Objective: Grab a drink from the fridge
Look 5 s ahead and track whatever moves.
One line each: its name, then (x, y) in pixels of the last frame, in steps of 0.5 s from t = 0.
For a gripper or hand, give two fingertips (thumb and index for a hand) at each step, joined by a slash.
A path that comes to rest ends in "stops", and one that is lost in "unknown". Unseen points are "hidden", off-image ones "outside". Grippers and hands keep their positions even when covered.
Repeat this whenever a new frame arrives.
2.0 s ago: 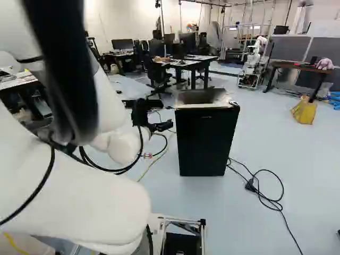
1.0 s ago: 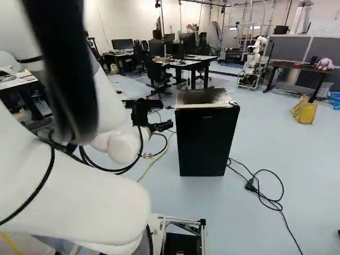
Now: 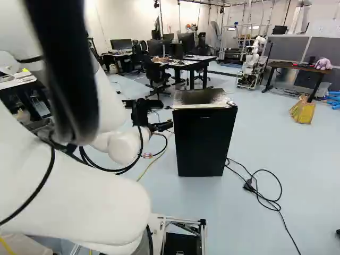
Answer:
black gripper with orange fingertips: (146, 117)/(172, 122) (146, 117)/(172, 122) (146, 117)/(172, 122) (146, 117)/(172, 122) (145, 115)/(171, 120) (144, 113)/(170, 119) (144, 112)/(169, 118) (145, 113)/(169, 121) (150, 117)/(171, 125) (155, 119)/(174, 128) (159, 119)/(176, 129)

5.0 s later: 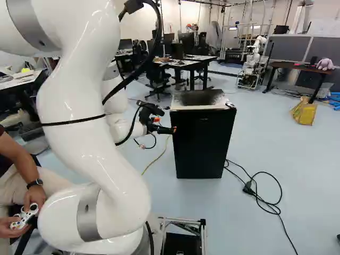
black mini fridge door: (201, 143) (201, 143) (201, 143) (201, 143) (201, 143) (201, 143) (201, 143) (201, 143) (201, 143) (203, 149) (205, 152)
black gripper with orange fingertips: (159, 119)/(176, 129) (160, 115)/(177, 124) (161, 112)/(177, 122) (164, 112)/(178, 122) (165, 111)/(180, 121) (167, 111)/(181, 121) (168, 112)/(182, 122) (170, 112)/(183, 122) (172, 112)/(185, 123) (175, 117)/(188, 128) (177, 122)/(191, 134)
hand on the right: (26, 210)/(37, 215) (26, 211)/(37, 215) (25, 211)/(37, 215) (23, 211)/(37, 215) (22, 212)/(37, 215) (22, 212)/(37, 215) (22, 212)/(37, 215) (21, 211)/(37, 215) (19, 211)/(37, 215) stops

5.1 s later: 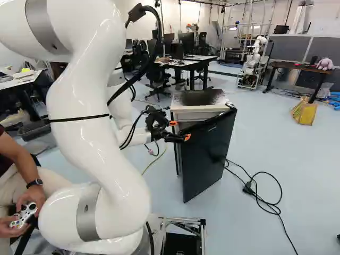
black mini fridge door: (206, 153) (207, 154) (208, 155) (211, 157) (216, 159) (222, 162) (229, 163) (235, 165) (242, 166) (247, 165) (252, 165)
black gripper with orange fingertips: (177, 123)/(191, 135) (183, 127)/(197, 141) (188, 131)/(203, 147) (195, 136)/(211, 153) (206, 141)/(220, 161) (219, 145)/(232, 169) (234, 149)/(246, 175) (249, 152)/(259, 182) (263, 155)/(271, 186) (274, 155)/(282, 188) (286, 156)/(292, 189)

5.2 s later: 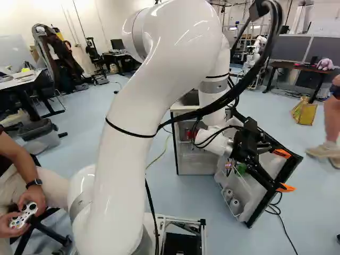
black gripper with orange fingertips: (291, 156)/(296, 189) (275, 149)/(290, 180) (254, 143)/(274, 169) (232, 138)/(254, 157) (214, 136)/(235, 149) (198, 137)/(221, 147) (186, 141)/(210, 148) (179, 145)/(205, 151) (179, 145)/(205, 150) (180, 143)/(205, 147) (181, 142)/(205, 145)

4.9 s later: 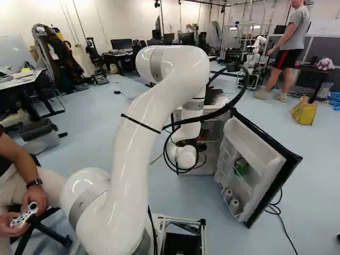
black gripper with orange fingertips: (181, 142)/(205, 145) (182, 141)/(206, 144) (184, 141)/(206, 143) (185, 141)/(207, 143) (186, 140)/(207, 143) (187, 140)/(209, 142) (188, 139)/(209, 142) (188, 139)/(209, 141) (191, 138)/(206, 140) stops
hand on the right: (24, 211)/(37, 215) (25, 210)/(37, 215) (25, 210)/(37, 215) (24, 210)/(37, 215) (23, 211)/(37, 215) (23, 211)/(37, 215) (24, 209)/(38, 216) (28, 205)/(38, 215) (31, 204)/(38, 215) (30, 205)/(38, 215) (27, 207)/(38, 215)

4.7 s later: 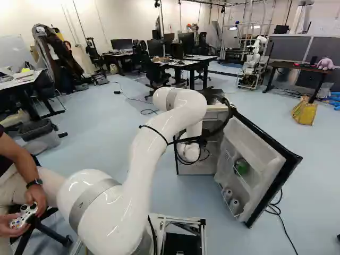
hand on the left: (21, 215)/(29, 225) (21, 216)/(29, 225) (20, 216)/(29, 225) (20, 216)/(29, 225) (20, 216)/(29, 225) (20, 216)/(29, 225) (20, 216)/(29, 225) (21, 216)/(29, 225) (20, 216)/(29, 225) (15, 219)/(31, 227) (16, 219)/(30, 227)
hand on the right: (30, 205)/(38, 215) (25, 208)/(37, 215) (22, 210)/(37, 215) stops

